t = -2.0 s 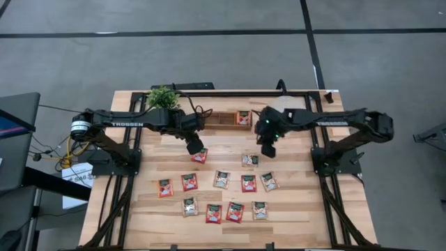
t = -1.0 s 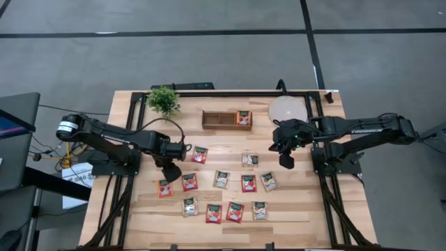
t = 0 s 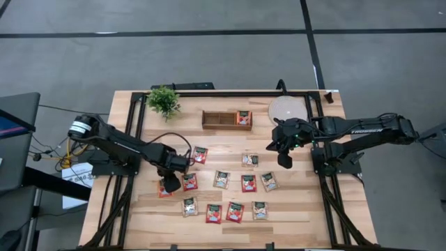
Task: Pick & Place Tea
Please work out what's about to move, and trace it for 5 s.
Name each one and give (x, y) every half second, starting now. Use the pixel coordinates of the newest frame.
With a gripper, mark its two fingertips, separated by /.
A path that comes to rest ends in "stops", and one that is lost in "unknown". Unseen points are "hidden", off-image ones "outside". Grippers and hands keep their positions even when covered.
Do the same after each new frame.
orange tea bag: (165, 188) (165, 188) (165, 188) (165, 189) (165, 189) (164, 190) (164, 189) (166, 187) (172, 178) (194, 158) (220, 142)
robot's left gripper: (167, 176)/(169, 181) (167, 176)/(169, 181) (165, 175)/(167, 180) (166, 175)/(168, 180) (166, 176)/(169, 181) (166, 178)/(168, 184) (166, 179)/(168, 184) (169, 178)/(170, 179) (167, 174)/(167, 174) (189, 152)/(189, 152) (220, 140)/(220, 140)
robot's right gripper: (266, 149)/(266, 149) (266, 149)/(266, 149) (265, 149)/(265, 149) (265, 149)/(265, 149) (264, 148)/(264, 148) (264, 148)/(264, 148) (264, 148)/(264, 148) (263, 148)/(263, 148) (262, 147)/(262, 147) (251, 143)/(251, 142) (235, 143)/(235, 136)

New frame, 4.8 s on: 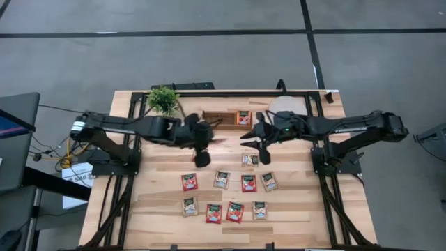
orange tea bag: (217, 142) (224, 143) (231, 142) (233, 139) (235, 136) (236, 133) (234, 125) (239, 114) (244, 110) stops
robot's left gripper: (213, 141)/(213, 141) (228, 140)/(228, 140) (229, 137)/(229, 137) (231, 136)/(231, 136) (232, 135)/(232, 135) (232, 132)/(232, 132) (221, 121)/(222, 124) (191, 117)/(192, 120) (174, 123)/(176, 125) (169, 124)/(171, 125) (168, 126)/(169, 127)
robot's right gripper: (241, 144)/(240, 139) (232, 139)/(231, 131) (231, 139)/(231, 133) (232, 137)/(232, 131) (233, 135)/(233, 134) (233, 132)/(233, 132) (235, 126)/(235, 126) (239, 115)/(239, 115) (247, 108)/(247, 108) (248, 108)/(248, 108) (244, 110)/(244, 110)

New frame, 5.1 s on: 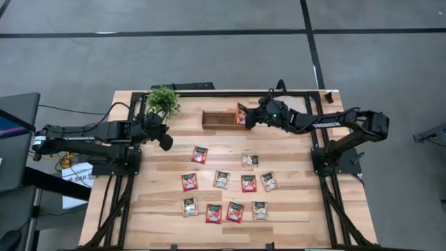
robot's left gripper: (168, 126)/(170, 128) (170, 127)/(172, 128) (171, 127)/(173, 129) (172, 127)/(173, 129) (172, 126)/(174, 128) (172, 126)/(174, 128) (173, 126)/(175, 128) (174, 127)/(175, 129) (174, 128)/(176, 130) (176, 127)/(177, 129) (177, 131)/(178, 133)
robot's right gripper: (244, 109)/(244, 109) (240, 111)/(240, 111) (245, 111)/(245, 111) (246, 111)/(246, 111) (246, 111)/(247, 110) (245, 111)/(247, 109) (245, 116)/(245, 116) (241, 113)/(241, 113) (238, 117)/(238, 116) (239, 119)/(239, 119) (262, 141)/(262, 141)

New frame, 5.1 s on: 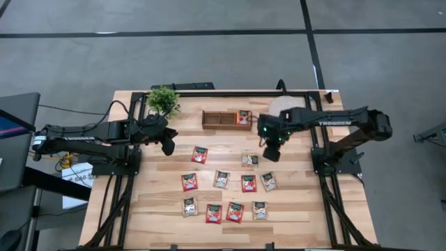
beige tea bag: (269, 181) (269, 181) (269, 181) (269, 181) (266, 175) (264, 169) (254, 155) (234, 126) (226, 115) stops
robot's left gripper: (177, 131)/(178, 133) (178, 135)/(179, 136) (178, 135)/(179, 137) (180, 138)/(181, 140) stops
robot's right gripper: (268, 147)/(268, 147) (272, 171)/(273, 166) (271, 174)/(272, 168) (272, 175)/(272, 170) (273, 172)/(273, 172) (279, 170)/(279, 170) (258, 147)/(258, 147) (235, 113)/(235, 113) stops

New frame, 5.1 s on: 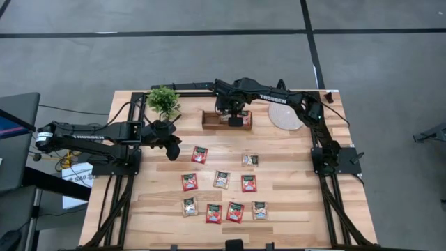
robot's right gripper: (232, 111)/(232, 111) (233, 109)/(233, 109) (233, 111)/(233, 109) (243, 128)/(243, 124) (257, 159)/(256, 156) (259, 167)/(261, 164) (253, 160)/(257, 159) (253, 164)/(256, 163) (253, 164)/(256, 162) (259, 160)/(262, 158) (258, 159)/(261, 157)

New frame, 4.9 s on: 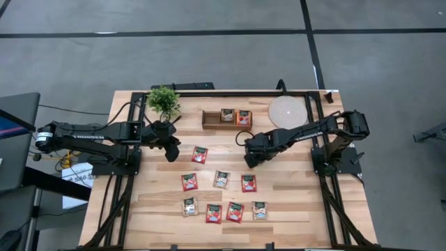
beige tea bag: hidden hidden hidden hidden hidden hidden hidden (252, 156) (253, 156) (252, 150) (251, 144)
robot's right gripper: (259, 158)/(262, 157) (261, 159)/(265, 158) (261, 159)/(263, 158) (260, 159)/(263, 157) (257, 158)/(259, 157) (260, 156)/(262, 154) (258, 157)/(260, 155) (258, 161)/(260, 159) (260, 159)/(260, 159) (261, 155)/(261, 155) (249, 131)/(249, 131)

